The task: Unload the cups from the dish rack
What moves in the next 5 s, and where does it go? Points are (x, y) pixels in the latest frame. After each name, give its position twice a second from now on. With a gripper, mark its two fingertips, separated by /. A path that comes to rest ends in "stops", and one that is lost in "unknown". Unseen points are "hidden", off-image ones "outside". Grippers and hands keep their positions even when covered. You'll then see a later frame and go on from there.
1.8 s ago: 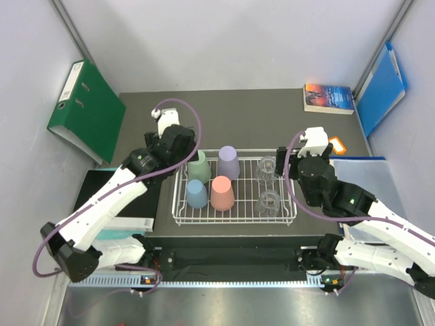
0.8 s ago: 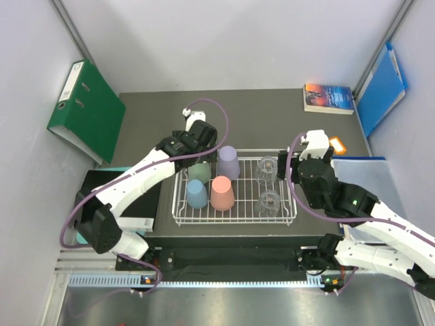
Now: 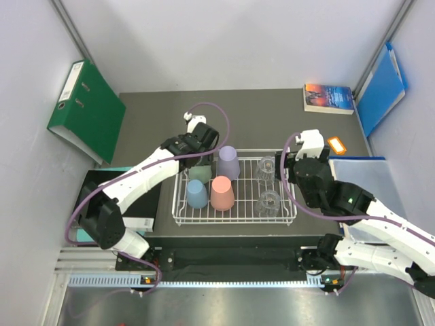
large green cup: (199, 167) (200, 140) (206, 118) (228, 113) (239, 120) (254, 118) hidden (317, 130) (314, 132) stops
robot's left gripper: (189, 159)/(206, 159) (184, 132)/(203, 131) (188, 112)/(208, 109) (213, 109)/(217, 101) (228, 115)/(228, 107) (223, 117)/(229, 108) (176, 127)/(194, 112) (163, 144)/(183, 132) (165, 147)/(186, 135) stops
robot's right gripper: (278, 161)/(307, 157) (276, 159)/(305, 154) (270, 142)/(300, 138) (271, 122)/(289, 119) (247, 124)/(259, 120) (250, 122)/(250, 122) (306, 78)/(307, 78) (310, 118)/(310, 119) (306, 126)/(307, 127) (299, 127)/(307, 130) (296, 105)/(311, 113)

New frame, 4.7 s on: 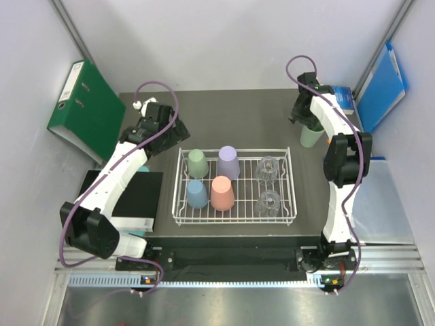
small green cup: (198, 164) (198, 164) (198, 164) (198, 164) (198, 158) (201, 125) (234, 137) (247, 137) (248, 135) (249, 137) hidden
robot's left gripper: (164, 147)/(186, 135) (168, 141)/(190, 131) (180, 148)/(204, 144) (183, 160)/(207, 157) (188, 162)/(204, 160) (181, 126)/(200, 122) (229, 139)/(238, 134) (237, 138)/(242, 133) (238, 136)/(242, 131) (239, 142)/(246, 134) (202, 144)/(221, 132)
robot's right gripper: (296, 124)/(308, 129) (296, 85)/(316, 96) (272, 135)/(294, 137) (270, 152)/(292, 151) (271, 153)/(292, 152) (272, 148)/(294, 148) (258, 137)/(273, 134) (257, 137)/(268, 132) (253, 145)/(261, 143) (247, 146)/(248, 145) (298, 95)/(300, 96)

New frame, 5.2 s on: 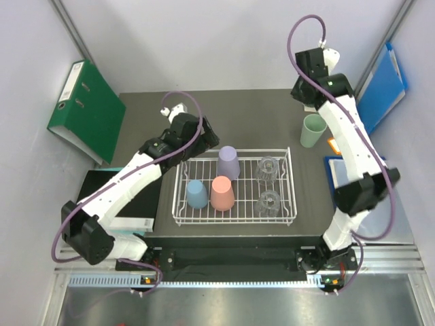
small green cup: hidden (318, 119) (315, 125) hidden hidden hidden (315, 128) (315, 128) (315, 128) (315, 128) hidden
large purple cup: (228, 163) (228, 163) (228, 163) (229, 163) (230, 163) (231, 163) (232, 162) (238, 142) (254, 132) (263, 132) (273, 127)
robot's left gripper: (196, 150)/(217, 139) (194, 147)/(217, 138) (195, 149)/(217, 140) (195, 147)/(218, 140) (209, 152)/(232, 149) (217, 151)/(240, 149) (221, 155)/(238, 155) (218, 128)/(236, 126) (239, 131)/(248, 127) (249, 132)/(252, 125) (199, 127)/(215, 114)
robot's right gripper: (301, 95)/(303, 95) (309, 113)/(310, 113) (302, 118)/(310, 122) (298, 93)/(313, 101) (269, 143)/(285, 146) (266, 160)/(282, 161) (267, 161)/(283, 162) (272, 157)/(284, 158) (266, 148)/(277, 147) (260, 143)/(260, 143) (290, 87)/(291, 88)

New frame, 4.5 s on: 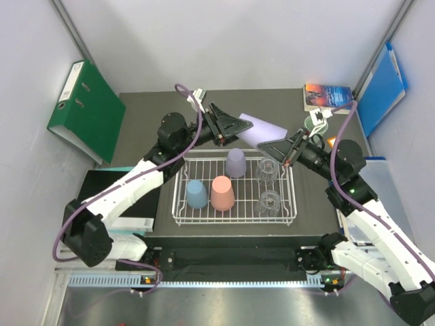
large purple cup: (262, 132) (272, 128) (283, 123) (285, 128) (285, 131) stops
small purple cup: (236, 163) (236, 163) (236, 163) (236, 163) (236, 163) (236, 163) (236, 163) (236, 163) (236, 163) (232, 144) (236, 127)
robot's left gripper: (249, 132)/(252, 125) (199, 127)/(215, 114) (188, 144)/(208, 131) (187, 150)/(208, 138) (187, 152)/(208, 140) (188, 150)/(209, 139) (209, 145)/(233, 144) (223, 156)/(247, 158) (228, 158)/(243, 159) (226, 134)/(244, 135) (228, 134)/(233, 126)
robot's right gripper: (260, 143)/(260, 143) (290, 87)/(291, 88) (273, 121)/(274, 121) (275, 128)/(276, 128) (273, 133)/(280, 135) (266, 105)/(285, 112) (257, 124)/(282, 127) (256, 148)/(281, 147) (261, 145)/(285, 146) (264, 145)/(289, 146) (257, 141)/(277, 139)

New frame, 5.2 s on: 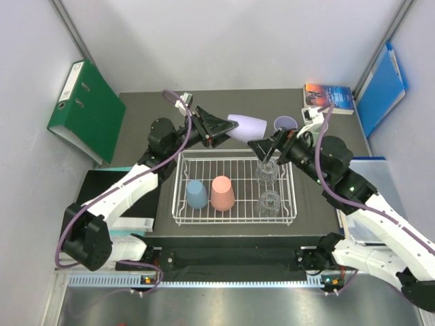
small purple cup: (247, 128) (252, 128) (278, 108) (290, 117) (289, 122) (285, 128) stops
salmon pink cup: (222, 194) (222, 194) (222, 194) (222, 194) (222, 194) (222, 194) (222, 194) (222, 194) (224, 193) (236, 177) (223, 142)
robot's left gripper: (236, 131)/(237, 124) (241, 133)/(242, 125) (208, 131)/(222, 117) (194, 146)/(211, 131) (195, 149)/(213, 135) (194, 149)/(213, 135) (210, 161)/(234, 161) (212, 184)/(238, 186) (214, 189)/(233, 190) (223, 171)/(241, 172) (207, 146)/(219, 141)
robot's right gripper: (249, 141)/(268, 138) (244, 136)/(245, 136) (271, 112)/(273, 112) (281, 116)/(283, 116) (278, 119)/(280, 119) (267, 105)/(283, 111) (270, 123)/(288, 123) (258, 148)/(275, 146) (261, 154)/(277, 151) (263, 155)/(280, 152) (271, 149)/(287, 149)

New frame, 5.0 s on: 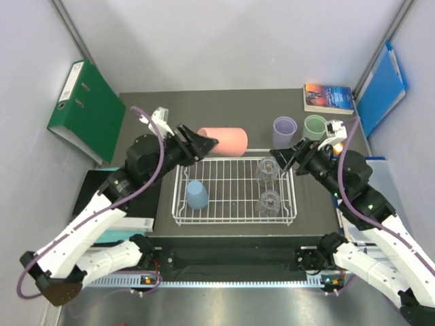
salmon pink cup: (223, 141) (253, 145) (252, 133) (249, 108) (253, 129) (254, 135) (252, 138) stops
robot's left gripper: (207, 146)/(219, 141) (236, 148)/(238, 142) (236, 147)/(241, 139) (194, 142)/(213, 130) (184, 153)/(206, 142) (186, 156)/(208, 146) (184, 158)/(206, 148) (184, 159)/(206, 149) (178, 162)/(202, 155) (183, 180)/(207, 176) (189, 182)/(213, 176)
robot's right gripper: (271, 149)/(287, 149) (260, 148)/(273, 145) (251, 140)/(252, 140) (245, 91)/(246, 91) (243, 127)/(244, 127) (244, 135)/(245, 135) (242, 141)/(246, 141) (233, 134)/(248, 135) (240, 110)/(261, 110) (240, 158)/(258, 154) (246, 157)/(264, 152)

